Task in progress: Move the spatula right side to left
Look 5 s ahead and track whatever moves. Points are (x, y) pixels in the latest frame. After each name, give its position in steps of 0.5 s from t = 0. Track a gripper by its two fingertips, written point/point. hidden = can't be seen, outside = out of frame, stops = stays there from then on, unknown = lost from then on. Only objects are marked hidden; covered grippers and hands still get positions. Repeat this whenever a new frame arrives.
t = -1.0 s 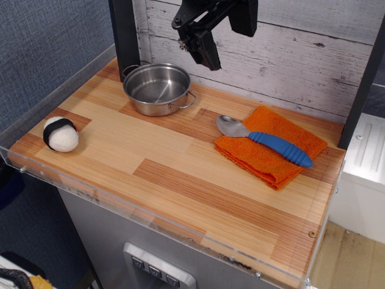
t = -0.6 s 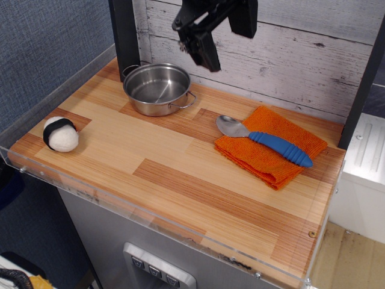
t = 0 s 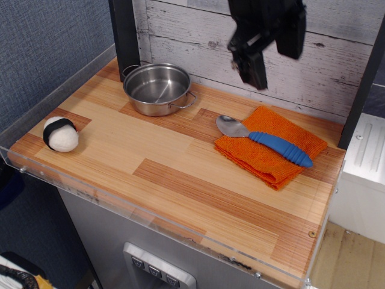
blue-handled metal spoon: (266, 141) (266, 141) (266, 141) (266, 141) (266, 141) (261, 141) (259, 142) (261, 141) (269, 126) (274, 98) (232, 87)
black robot gripper: (262, 89)/(296, 58) (274, 114)/(307, 88) (279, 135)/(312, 114) (265, 152)/(297, 131) (260, 160)/(292, 140) (265, 156)/(284, 144) (265, 155)/(281, 145) (267, 153)/(283, 143) (276, 138)/(292, 128) (279, 111)/(296, 99) (233, 99)/(252, 85)

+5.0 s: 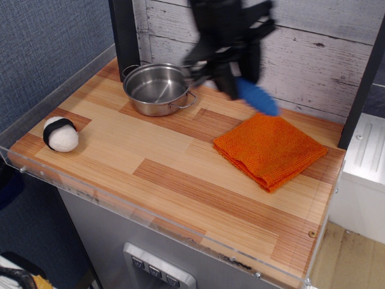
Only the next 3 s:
blue-handled metal spoon: (232, 87) (145, 132) (120, 165) (133, 171) (146, 172) (146, 176) (146, 179)
black robot gripper: (233, 99)/(252, 85) (141, 149)/(164, 133) (115, 181)/(139, 167) (130, 187)/(152, 174) (144, 188)/(165, 173) (137, 194)/(170, 172) (137, 180)/(179, 152)

